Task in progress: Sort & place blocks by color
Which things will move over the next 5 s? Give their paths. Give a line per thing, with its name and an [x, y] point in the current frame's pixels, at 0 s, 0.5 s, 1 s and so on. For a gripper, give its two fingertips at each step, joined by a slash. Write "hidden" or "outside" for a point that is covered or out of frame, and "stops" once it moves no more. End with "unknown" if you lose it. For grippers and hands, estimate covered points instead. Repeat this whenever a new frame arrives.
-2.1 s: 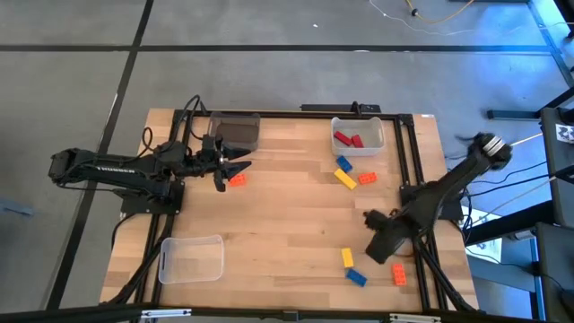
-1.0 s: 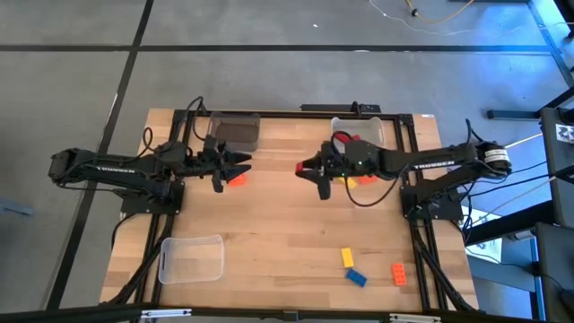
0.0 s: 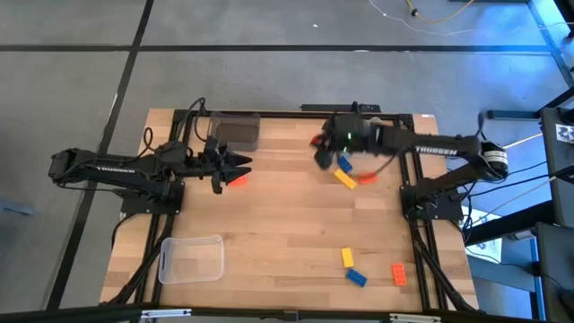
red block: [316, 141] hidden hidden hidden hidden [358, 144] hidden hidden hidden hidden hidden
robot's left gripper: [252, 160]/[251, 169] [252, 160]/[252, 168] [251, 156]/[252, 164] [251, 156]/[252, 164] [251, 156]/[252, 165] [251, 157]/[252, 166] [251, 157]/[252, 166] [251, 156]/[252, 167] [250, 151]/[252, 161] [218, 166]/[227, 171] [217, 166]/[226, 171]
robot's right gripper: [313, 143]/[317, 137] [361, 133]/[367, 131] [363, 140]/[369, 137] [353, 137]/[358, 134] [351, 141]/[362, 135] [345, 132]/[357, 125] [325, 158]/[323, 146] [324, 176]/[318, 157] stops

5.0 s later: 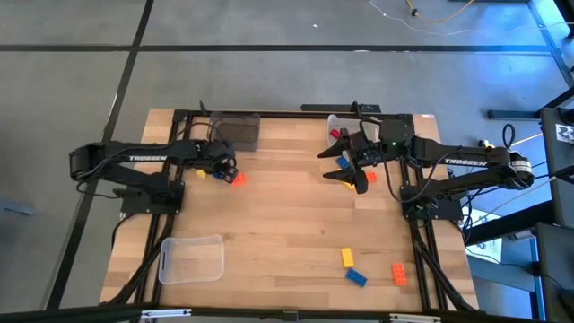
blue block: [220, 172] [220, 172] [220, 172] [220, 172] [237, 144] [267, 164] [243, 196] [219, 228] [210, 231] [222, 190] [235, 148]
robot's left gripper: [217, 166]/[226, 171] [217, 167]/[227, 172] [217, 170]/[226, 175] [219, 171]/[224, 175] [237, 145]/[241, 150] [269, 163]/[270, 171] [273, 162]/[274, 169] [229, 222]/[228, 229] [215, 228]/[217, 235] [235, 141]/[238, 148] [236, 128]/[239, 133]
robot's right gripper: [323, 176]/[318, 157] [323, 176]/[318, 157] [323, 176]/[318, 157] [323, 176]/[318, 157] [320, 167]/[318, 151] [310, 174]/[308, 158] stops

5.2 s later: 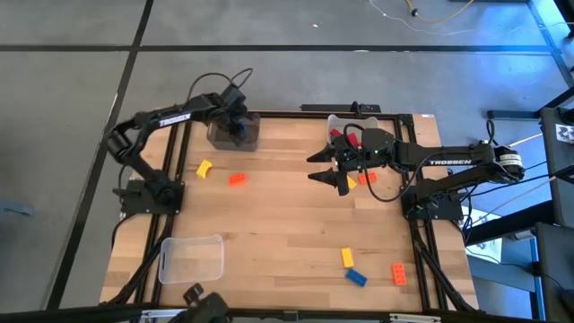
long yellow block: [345, 179] [345, 179] [345, 179] [345, 179] [345, 179] [345, 179] [345, 178] [344, 177] [344, 176] [340, 182] [335, 190]
robot's left gripper: [236, 129]/[240, 134] [236, 133]/[241, 138] [238, 127]/[246, 135] [262, 121]/[268, 130] [252, 150]/[253, 162] [253, 155]/[252, 168] stops
robot's right gripper: [309, 177]/[307, 161] [308, 177]/[307, 161] [308, 176]/[307, 161] [308, 174]/[307, 157] [308, 174]/[307, 158] [308, 173]/[307, 158] [341, 172]/[354, 165] [337, 167]/[351, 161] [337, 166]/[349, 161] [334, 172]/[344, 168] [327, 179]/[337, 176]

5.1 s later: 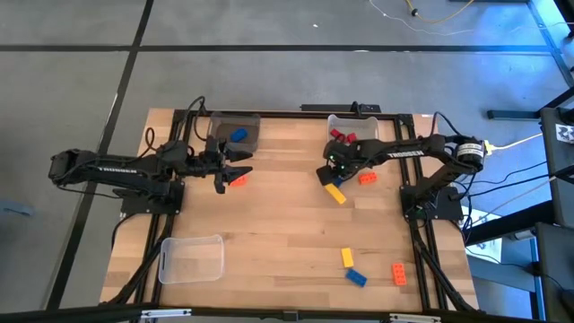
blue block: [338, 179] [338, 179] [338, 179] [337, 179] [333, 172] [327, 167] [314, 167] [299, 169] [287, 173] stops
robot's left gripper: [253, 156]/[253, 168] [253, 155]/[253, 167] [253, 155]/[253, 167] [253, 155]/[253, 167] [253, 156]/[253, 168] [253, 156]/[253, 168] [254, 157]/[254, 167] [281, 171]/[283, 180] [289, 177]/[288, 189] [289, 176]/[288, 188] [292, 170]/[291, 182]
robot's right gripper: [327, 177]/[336, 173] [325, 177]/[334, 172] [326, 179]/[333, 172] [325, 181]/[332, 174] [330, 169]/[335, 164] [325, 161]/[326, 156] [323, 162]/[324, 157] [287, 169]/[288, 163] [282, 172]/[281, 165] stops

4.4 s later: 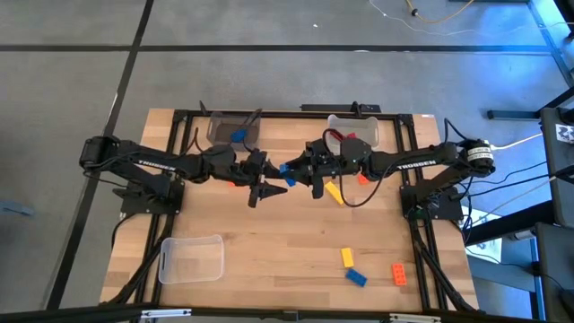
blue block: [288, 175] [286, 174] [283, 173] [276, 168] [244, 153] [231, 154] [231, 153] [221, 188] [211, 223] [203, 250] hidden
robot's left gripper: [289, 179]/[287, 191] [291, 171]/[290, 183] [292, 171]/[292, 181] [287, 173]/[286, 179] [250, 153]/[250, 159] [242, 155]/[242, 161] [242, 154]/[242, 160] [243, 172]/[242, 179] [214, 243]/[215, 250] [199, 250]/[201, 257] [199, 248]/[200, 257]
robot's right gripper: [282, 173]/[282, 167] [282, 172]/[281, 165] [278, 174]/[278, 168] [280, 176]/[281, 166] [309, 176]/[312, 159] [328, 168]/[329, 154] stops

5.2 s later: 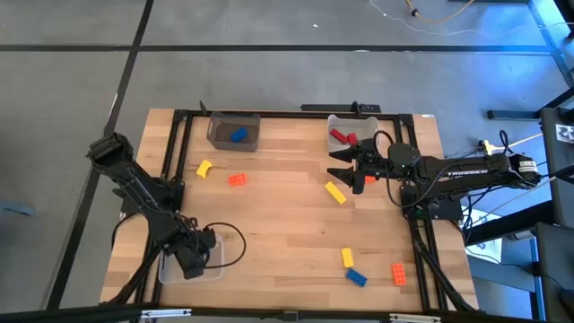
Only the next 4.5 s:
blue block: hidden hidden [208, 244] [208, 244] hidden hidden hidden hidden [212, 223] [234, 157]
robot's left gripper: [199, 247]/[200, 258] [202, 242]/[205, 256] [221, 208]/[222, 221] [228, 189]/[230, 201] [207, 245]/[205, 261] [208, 243]/[207, 258] [208, 245]/[208, 246] [207, 247]/[207, 247] [201, 244]/[201, 244] [241, 160]/[241, 160]

